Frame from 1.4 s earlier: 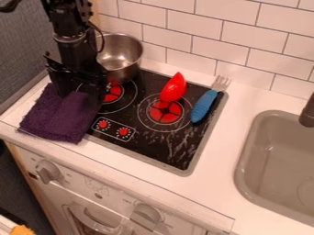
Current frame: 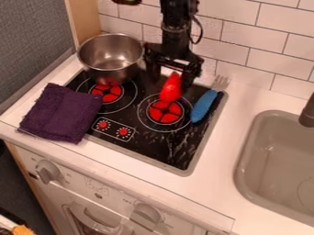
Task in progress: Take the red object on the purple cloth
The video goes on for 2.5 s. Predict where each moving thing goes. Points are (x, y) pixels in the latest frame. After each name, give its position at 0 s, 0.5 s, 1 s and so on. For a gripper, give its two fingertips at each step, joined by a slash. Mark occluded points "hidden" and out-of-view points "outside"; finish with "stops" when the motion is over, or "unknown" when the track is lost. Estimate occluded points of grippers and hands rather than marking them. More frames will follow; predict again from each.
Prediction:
red toy tomato half: (172, 88) (162, 78) (116, 68) (52, 85) (49, 101) (55, 103)
black robot gripper: (154, 82)/(183, 92) (148, 78)/(174, 86) (106, 72)/(131, 80) (43, 89)/(68, 96) (40, 102)/(64, 110) (39, 105)/(73, 113)

